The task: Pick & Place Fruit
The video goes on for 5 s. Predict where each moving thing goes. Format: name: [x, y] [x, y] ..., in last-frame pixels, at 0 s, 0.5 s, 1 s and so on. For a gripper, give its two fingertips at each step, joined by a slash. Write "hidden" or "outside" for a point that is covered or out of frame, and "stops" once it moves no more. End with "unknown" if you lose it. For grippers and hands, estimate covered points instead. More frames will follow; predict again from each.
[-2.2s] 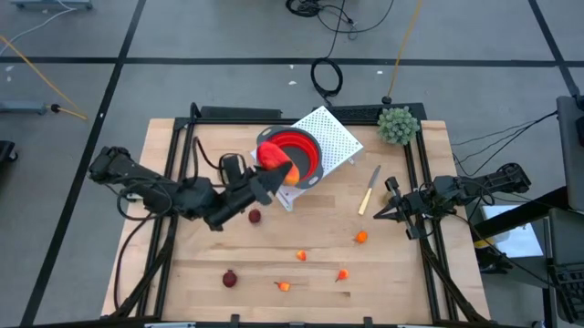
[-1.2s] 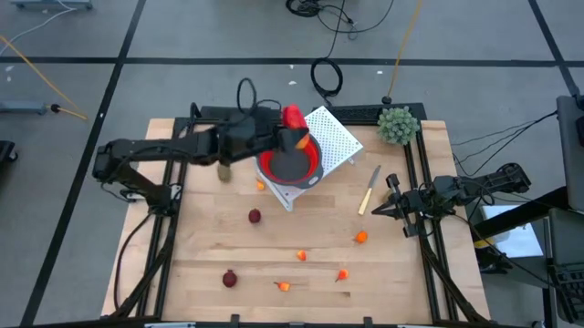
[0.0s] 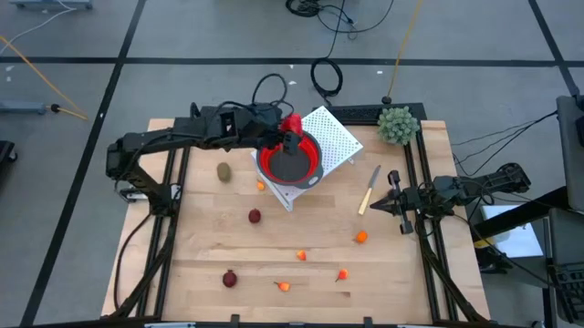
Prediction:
red-orange mango: [291, 130] [294, 143] [295, 149] [296, 154] [298, 158] [300, 160] [299, 159] [297, 159] [297, 160] stops
robot's left gripper: [290, 134]/[302, 138] [292, 144]/[303, 151] [289, 150]/[301, 158] [290, 152]/[301, 163] [292, 153]/[302, 164] [294, 152]/[304, 163] [293, 149]/[303, 160] [293, 145]/[303, 156] [295, 148]/[305, 158] stops

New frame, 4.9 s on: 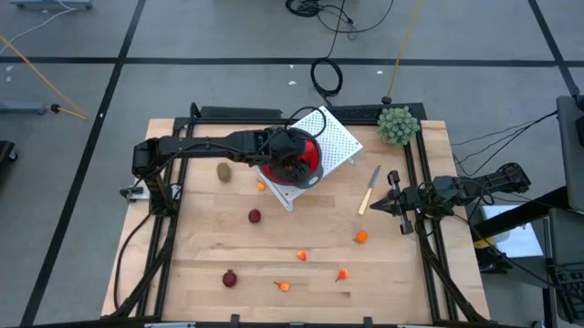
robot's left gripper: [295, 150]/[306, 162] [293, 144]/[305, 159] [276, 138]/[289, 148] [230, 163]/[242, 166] [213, 165]/[221, 166] [209, 169]/[216, 168] [214, 168]/[227, 167] [213, 170]/[234, 168] stops

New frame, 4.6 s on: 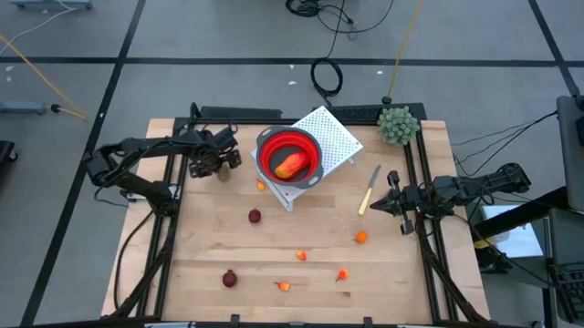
brown kiwi: [224, 172] [223, 172] [222, 172] [221, 171] [220, 169] [220, 158] [224, 136] [230, 124] [229, 128] [231, 142] [240, 167]
robot's left gripper: [211, 174]/[230, 169] [210, 172]/[229, 167] [212, 171]/[227, 168] [213, 174]/[224, 171] [215, 174]/[224, 171] [215, 159]/[224, 154] [222, 130]/[226, 124] [230, 115]/[229, 112] [231, 118]/[229, 121] [235, 131]/[230, 140] [250, 156]/[242, 170]

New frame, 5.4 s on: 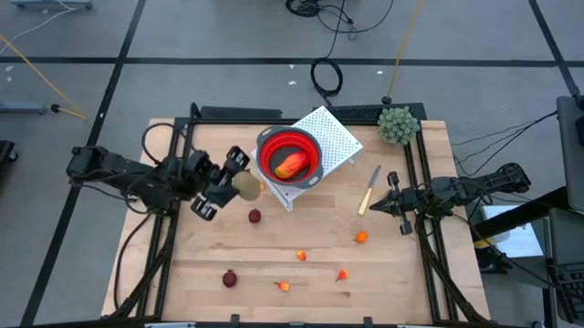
brown kiwi: [246, 186] [244, 207] [246, 195] [254, 159] [254, 150] [261, 159] [268, 147] [274, 135] [279, 127] [285, 130] [288, 143]
robot's left gripper: [248, 176]/[239, 191] [242, 199]/[234, 216] [246, 191]/[237, 207] [254, 145]/[248, 148] [251, 141]/[247, 141] [260, 150]/[262, 158] [267, 138]/[276, 148] [272, 122]/[283, 133] [278, 113]/[288, 125] [286, 117]/[294, 128] [289, 133]/[297, 143]

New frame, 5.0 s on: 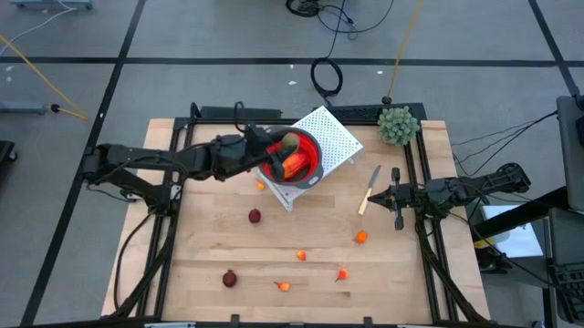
robot's left gripper: [289, 135]/[296, 145] [285, 130]/[293, 140] [290, 133]/[298, 142] [285, 135]/[293, 144] [284, 136]/[292, 144] [282, 142]/[290, 150] [281, 144]/[290, 153] [281, 133]/[291, 145] [268, 142]/[277, 152] [252, 186]/[262, 197] [248, 207]/[260, 216]

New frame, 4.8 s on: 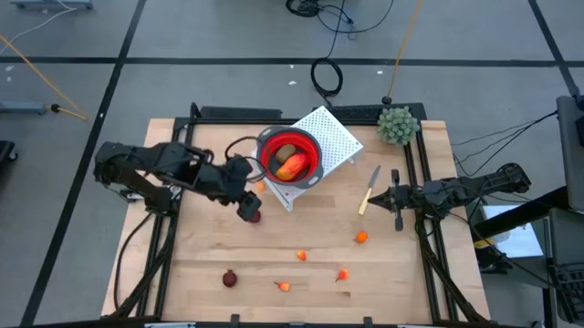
dark red pomegranate: [230, 279] [230, 279] [230, 279] hidden hidden hidden hidden hidden hidden hidden [291, 268]
robot's left gripper: [250, 195]/[262, 205] [245, 230]/[259, 239] [240, 257]/[255, 266] [234, 267]/[250, 275] [218, 272]/[234, 279] [217, 276]/[239, 285] [215, 277]/[237, 284] [220, 280]/[240, 285] [225, 280]/[236, 283] [252, 270]/[262, 274] [293, 266]/[297, 277]
robot's right gripper: [368, 200]/[368, 200] [365, 203]/[365, 203] [366, 213]/[366, 213] stops

